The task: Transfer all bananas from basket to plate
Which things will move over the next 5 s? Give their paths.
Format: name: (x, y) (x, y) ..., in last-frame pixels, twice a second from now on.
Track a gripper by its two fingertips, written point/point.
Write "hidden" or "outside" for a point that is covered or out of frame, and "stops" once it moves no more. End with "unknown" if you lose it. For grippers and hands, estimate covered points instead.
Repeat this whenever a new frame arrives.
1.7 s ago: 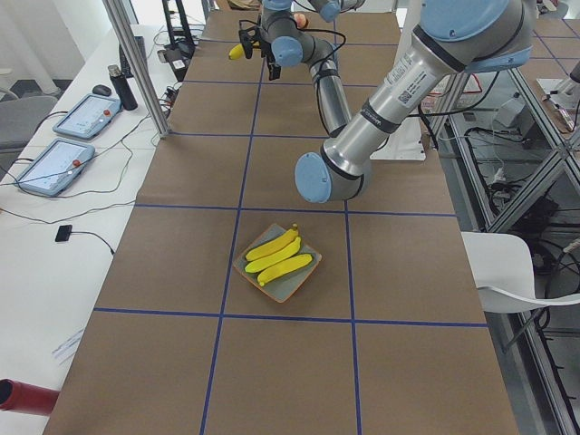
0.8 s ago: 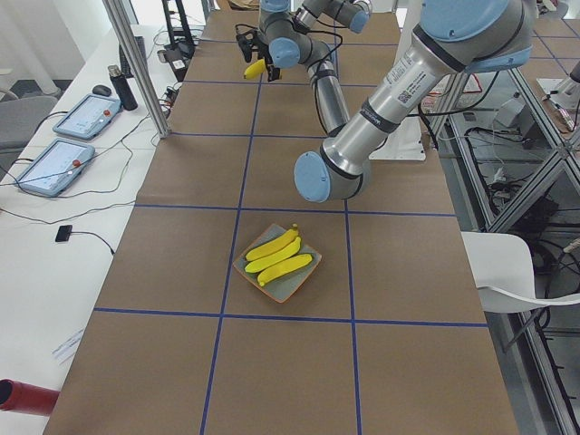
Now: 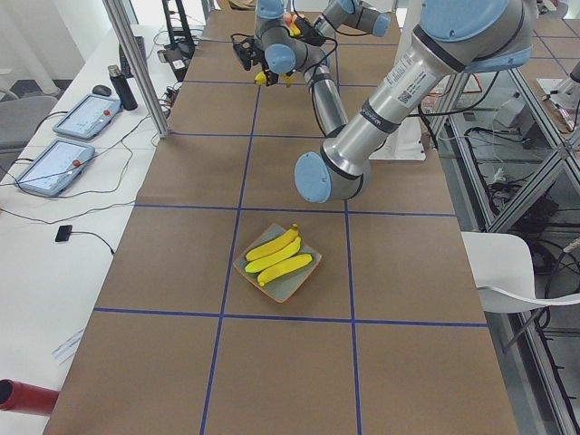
yellow banana: (274, 77) (273, 76) (272, 76) (273, 77) (274, 77) (274, 77) (275, 79) (277, 84) (273, 91) (269, 109) (263, 133)
robot's left gripper: (268, 85)/(256, 66) (269, 87)/(257, 68) (273, 86)/(262, 67) (273, 86)/(265, 72) (273, 83)/(267, 73) (273, 81)/(268, 72) (273, 82)/(268, 73) (275, 87)/(270, 78) (272, 94)/(269, 84) (263, 105)/(262, 94) (254, 130)/(255, 119)
robot's right gripper: (287, 76)/(282, 69) (287, 76)/(281, 68) (286, 75)/(281, 68) (286, 76)/(281, 69) (286, 75)/(280, 68) (291, 76)/(280, 61) (284, 70)/(273, 56) (260, 53)/(251, 41) (240, 36)/(233, 24) (237, 17)/(232, 8) (243, 8)/outside

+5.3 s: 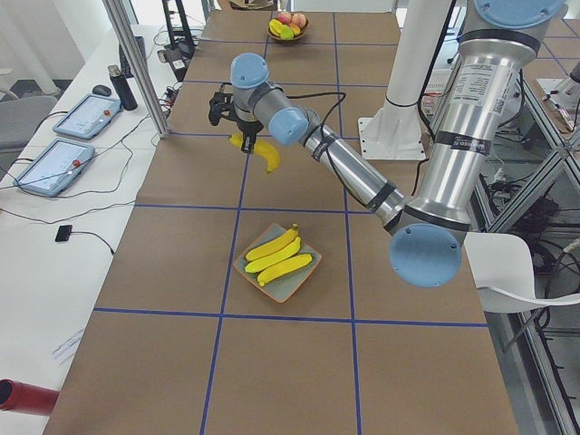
yellow banana: (260, 149) (267, 181) (275, 211) (284, 235) (287, 247) (286, 247) (284, 248) (283, 250) (281, 251) stops
robot's left gripper: (250, 150)/(253, 139) (252, 183)/(257, 172) (261, 211)/(268, 201) (268, 235)/(276, 224) (271, 245)/(278, 236) (265, 238)/(273, 231) (268, 239)/(276, 233) (271, 241)/(279, 234) (265, 242)/(273, 236) (263, 245)/(271, 239) (259, 245)/(275, 234)

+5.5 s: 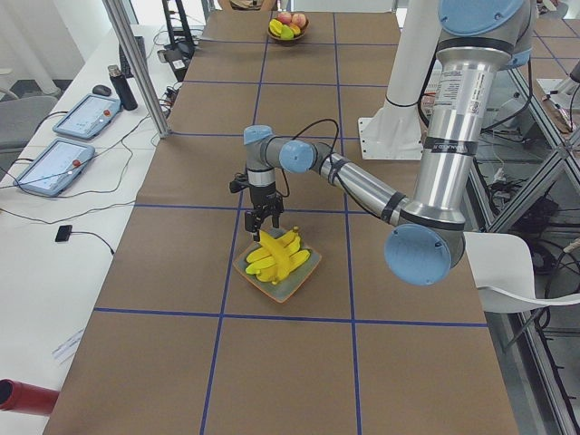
robot's left gripper: (258, 241)/(275, 229) (253, 227)/(268, 210) (249, 244)/(260, 220) (248, 270)/(254, 241) (257, 301)/(263, 269) (262, 304)/(268, 272) (267, 308)/(272, 275) (270, 310)/(275, 277) stops
robot's right gripper: (255, 7)/outside (257, 6)/outside (271, 1)/outside (284, 2)/outside outside outside (278, 1)/outside (275, 5)/outside stops

